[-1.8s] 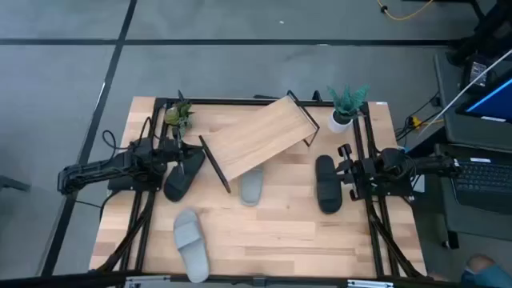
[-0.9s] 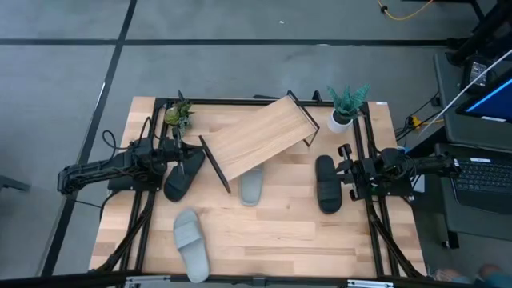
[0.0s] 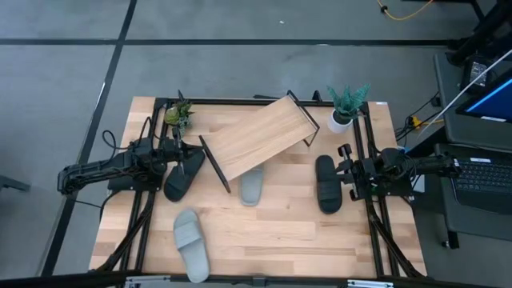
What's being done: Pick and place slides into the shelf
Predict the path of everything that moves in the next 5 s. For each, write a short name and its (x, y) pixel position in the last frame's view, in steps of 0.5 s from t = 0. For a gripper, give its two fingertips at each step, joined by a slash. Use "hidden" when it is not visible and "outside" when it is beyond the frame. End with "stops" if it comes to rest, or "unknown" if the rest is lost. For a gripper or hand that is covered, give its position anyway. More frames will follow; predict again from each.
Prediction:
robot's left gripper: (203, 148)/(203, 148) (203, 148)/(203, 148) (203, 148)/(203, 148) (203, 148)/(203, 148) (203, 148)/(203, 148) (203, 148)/(203, 148) (202, 163)/(202, 163) (203, 159)/(203, 159) (203, 159)/(203, 159) (202, 164)/(202, 164) (202, 164)/(202, 164)

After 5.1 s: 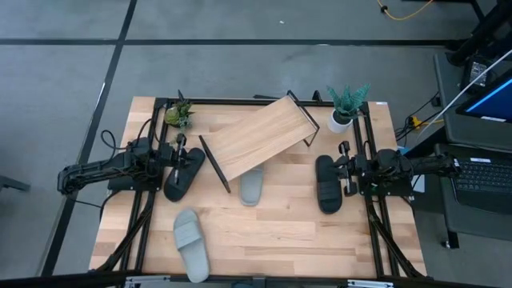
robot's left gripper: (203, 161)/(203, 161) (201, 157)/(201, 157) (193, 153)/(193, 153) (201, 153)/(201, 153) (208, 161)/(208, 161) (214, 173)/(214, 173) (217, 179)/(217, 179) stops
robot's right gripper: (322, 167)/(322, 167) (328, 161)/(328, 161) (330, 159)/(330, 159) (327, 165)/(327, 165) (322, 168)/(322, 168) (320, 178)/(320, 178) (325, 192)/(325, 192) (330, 208)/(330, 208) (337, 206)/(337, 205) (335, 206)/(335, 204) (327, 215)/(330, 206)

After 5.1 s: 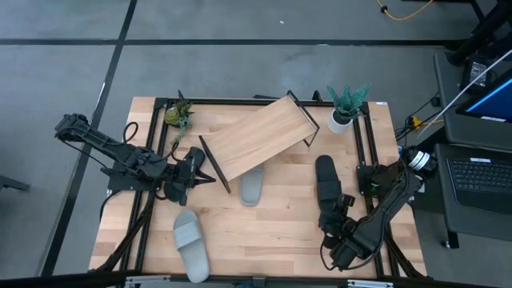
black slide sandal: (328, 184) (328, 184) (328, 184) (328, 184) (329, 183) (327, 183) (326, 180) (327, 180) (325, 179) (320, 177) (316, 179)
robot's right gripper: (326, 217)/(329, 209) (325, 222)/(328, 213) (324, 218)/(327, 210) (326, 215)/(328, 209) (325, 217)/(327, 211) (329, 212)/(331, 206) (328, 208)/(330, 204) (328, 207)/(329, 205) (327, 204)/(328, 203) (324, 205)/(324, 203) (322, 207)/(323, 206)

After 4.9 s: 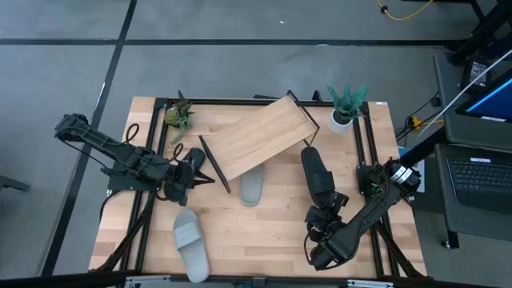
black slide sandal: (318, 178) (308, 182) (294, 181) (286, 154) (292, 140) (297, 135) (291, 123) (290, 115) (292, 114) (295, 116) (292, 120)
robot's right gripper: (322, 206)/(323, 204) (316, 210)/(317, 209) (306, 209)/(307, 207) (297, 186)/(298, 185) (302, 171)/(303, 170) (310, 166)/(311, 165) (305, 148)/(305, 147) (307, 134)/(307, 132) (309, 134)/(309, 132) (309, 138)/(309, 136) (306, 141)/(307, 139)

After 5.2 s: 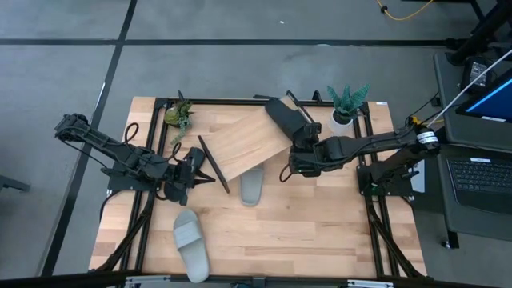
robot's right gripper: (303, 143)/(303, 142) (303, 142)/(303, 141) (304, 143)/(305, 141) (304, 141)/(304, 139) (303, 143)/(303, 141) (303, 145)/(304, 139) (304, 140)/(304, 134) (307, 140)/(307, 134) (307, 143)/(307, 137) (302, 144)/(302, 138) (307, 166)/(307, 165)

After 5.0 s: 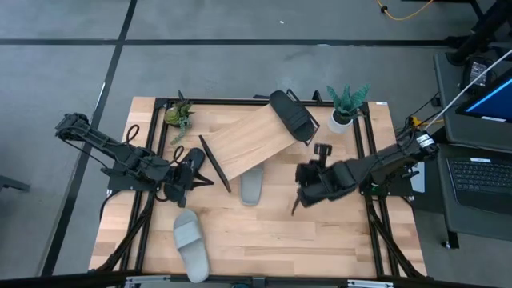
robot's left gripper: (214, 184)/(214, 184) (207, 187)/(207, 187) (192, 190)/(192, 190) (186, 194)/(186, 194) (185, 196)/(185, 196) (185, 188)/(185, 195) (183, 186)/(183, 195) (183, 186)/(184, 197) (186, 187)/(187, 197) (186, 189)/(187, 200) (177, 200)/(180, 210)
robot's right gripper: (307, 166)/(307, 165) (307, 177)/(307, 177) (297, 184)/(297, 184) (293, 182)/(293, 182) (290, 175)/(291, 175) stops

